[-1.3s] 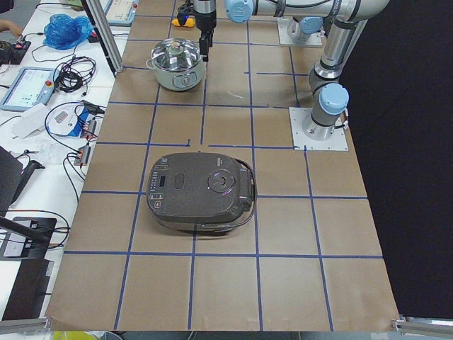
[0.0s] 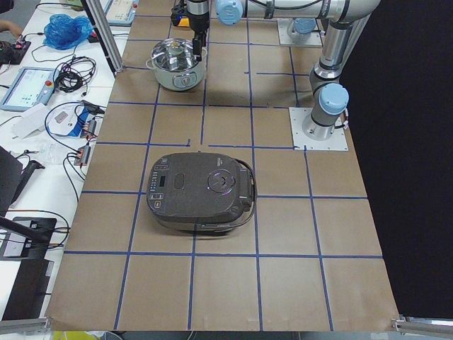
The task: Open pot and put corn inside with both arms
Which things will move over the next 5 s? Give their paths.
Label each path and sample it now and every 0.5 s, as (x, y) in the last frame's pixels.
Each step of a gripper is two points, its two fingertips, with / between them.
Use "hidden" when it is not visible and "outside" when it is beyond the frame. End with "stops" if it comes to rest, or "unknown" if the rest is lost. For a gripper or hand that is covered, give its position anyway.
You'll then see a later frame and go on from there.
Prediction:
glass pot lid: (176, 55) (176, 55) (176, 55) (176, 55) (176, 55) (176, 55) (176, 51) (176, 47) (176, 46) (173, 68) (169, 90)
left gripper: (198, 61)/(198, 54) (186, 52)/(186, 45) (177, 46)/(177, 41) (175, 49)/(175, 44) (175, 50)/(175, 45) (174, 51)/(174, 47) (175, 48)/(175, 44) (176, 43)/(176, 39) (176, 41)/(176, 37) (172, 64)/(172, 60) (168, 87)/(169, 82)

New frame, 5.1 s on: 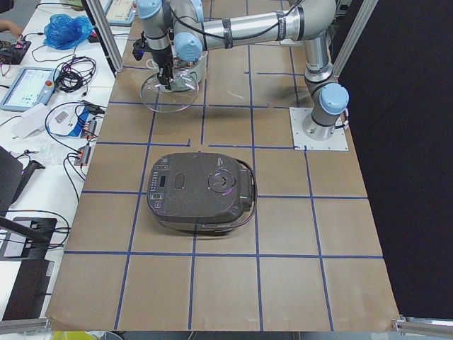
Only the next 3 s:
glass pot lid: (169, 92) (169, 104) (169, 113) (172, 118) (175, 123) stops
left gripper: (168, 89)/(168, 84) (167, 102)/(168, 97) (167, 112)/(168, 107) (168, 117)/(169, 111) (169, 122)/(170, 115) (181, 105)/(182, 98) (197, 82)/(197, 75)
right gripper: outside outside (179, 55)/(179, 51) (190, 34)/(190, 29) (201, 12)/(201, 7) outside outside

